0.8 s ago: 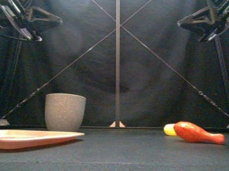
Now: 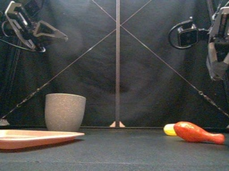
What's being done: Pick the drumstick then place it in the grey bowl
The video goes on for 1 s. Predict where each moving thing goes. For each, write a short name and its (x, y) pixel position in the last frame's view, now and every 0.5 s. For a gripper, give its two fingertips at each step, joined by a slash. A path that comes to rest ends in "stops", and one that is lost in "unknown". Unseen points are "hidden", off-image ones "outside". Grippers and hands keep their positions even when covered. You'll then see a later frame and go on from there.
left gripper: (67, 37)/(66, 39) (66, 41)/(66, 43) (66, 44)/(65, 46)
right gripper: (217, 79)/(214, 79) (210, 106)/(207, 105) (213, 123)/(207, 117)

